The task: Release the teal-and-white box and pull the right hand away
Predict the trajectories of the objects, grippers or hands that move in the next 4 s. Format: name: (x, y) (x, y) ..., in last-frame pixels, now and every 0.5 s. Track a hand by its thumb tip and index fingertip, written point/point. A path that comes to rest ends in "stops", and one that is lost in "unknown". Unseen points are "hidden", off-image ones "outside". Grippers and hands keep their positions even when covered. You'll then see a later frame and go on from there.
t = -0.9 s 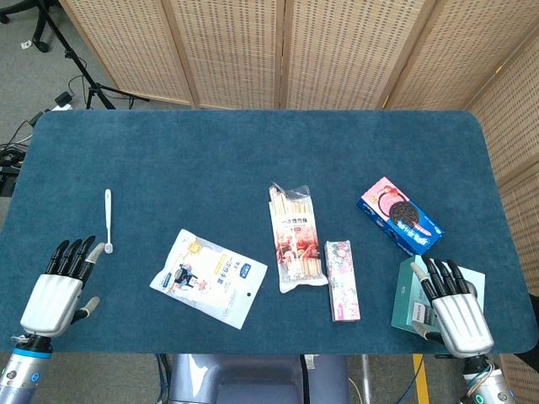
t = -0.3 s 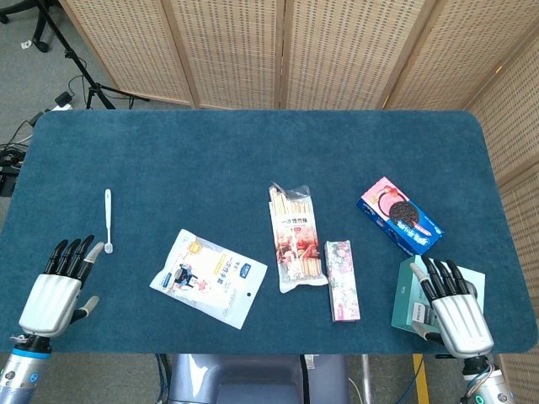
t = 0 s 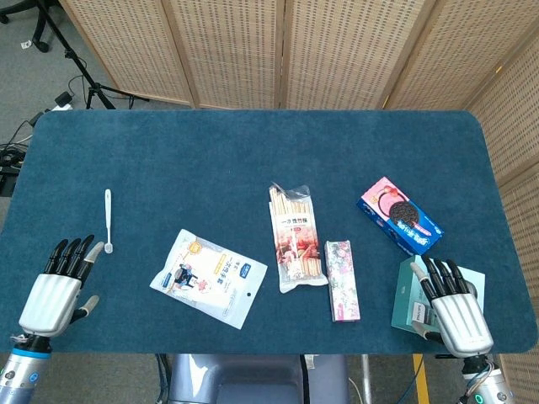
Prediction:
right robot hand: (414, 322)/(412, 264) (414, 322)/(412, 264) (413, 320)/(410, 263) (418, 306)/(409, 263) (413, 315)/(397, 276) (401, 327)/(381, 288) (388, 334)/(366, 296) (381, 340)/(358, 305) (373, 347)/(349, 313)

